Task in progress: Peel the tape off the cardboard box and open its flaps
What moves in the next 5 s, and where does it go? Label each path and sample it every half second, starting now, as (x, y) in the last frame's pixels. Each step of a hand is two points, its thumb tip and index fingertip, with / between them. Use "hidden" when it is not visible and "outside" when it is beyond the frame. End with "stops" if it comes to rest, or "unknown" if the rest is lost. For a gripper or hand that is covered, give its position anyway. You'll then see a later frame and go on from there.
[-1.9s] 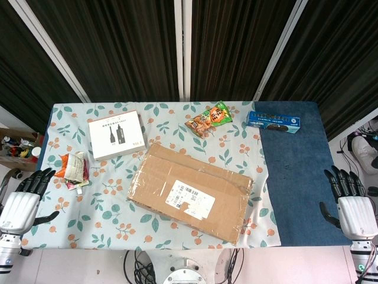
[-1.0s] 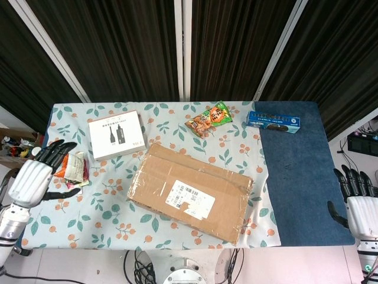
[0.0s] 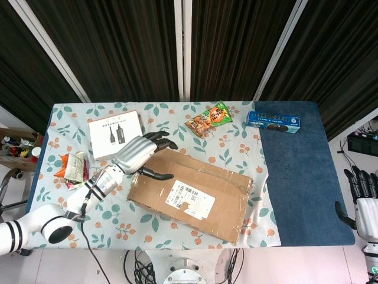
left robot hand: (174, 176)/(177, 149) (176, 177)/(173, 154) (175, 178)/(168, 157) (166, 183)/(157, 161) (136, 200)/(125, 186) (104, 205)/(98, 175) (60, 193)/(53, 149) (43, 194)/(30, 150) (38, 195)/(25, 151) (36, 195)/(21, 152) (34, 195)/(19, 153)
right robot hand: (337, 202)/(345, 170) (338, 201)/(347, 169) (339, 200)/(347, 168) (338, 199)/(346, 167) (336, 199)/(344, 167) (324, 199)/(329, 166) (279, 208)/(274, 168) (253, 222)/(237, 184) (245, 222)/(226, 188) (241, 221)/(222, 187) (238, 218)/(219, 187)

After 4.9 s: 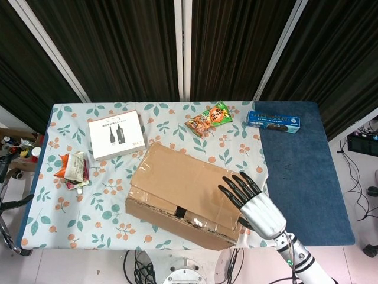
left robot hand: (34, 195)/(19, 153) (35, 195)/(20, 153) (36, 195)/(21, 153) (36, 193)/(21, 150) (36, 193)/(20, 150) (39, 194)/(19, 152) (38, 195)/(17, 154) (33, 196)/(11, 155) (32, 196)/(10, 156) (34, 196)/(12, 156) (40, 195)/(19, 155)
right robot hand: (238, 218)/(219, 186) (237, 215)/(220, 188) (242, 207)/(227, 177) (259, 163)/(254, 134) (269, 143)/(263, 116) (244, 172)/(230, 154) (217, 198)/(197, 187) (204, 197)/(186, 188) (200, 195)/(186, 188) (204, 193)/(191, 186) (222, 195)/(210, 186)

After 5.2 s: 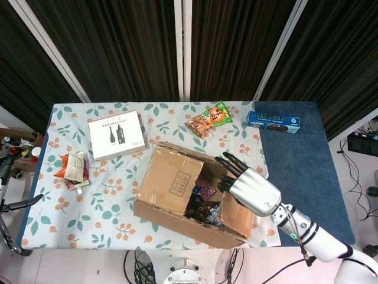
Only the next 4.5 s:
left robot hand: (43, 195)/(22, 154) (56, 193)/(37, 150) (61, 194)/(43, 151) (57, 195)/(39, 152) (48, 196)/(29, 154) (42, 197)/(21, 155) (38, 197)/(15, 156) (34, 198)/(11, 157) stops
right robot hand: (233, 197)/(220, 188) (275, 210)/(260, 201) (296, 209)/(279, 193) (258, 193)/(241, 166) (205, 190)/(184, 164) (186, 187)/(165, 162) (172, 173)/(149, 146) (154, 160)/(130, 130) (136, 152)/(112, 122) (163, 147)/(140, 117)

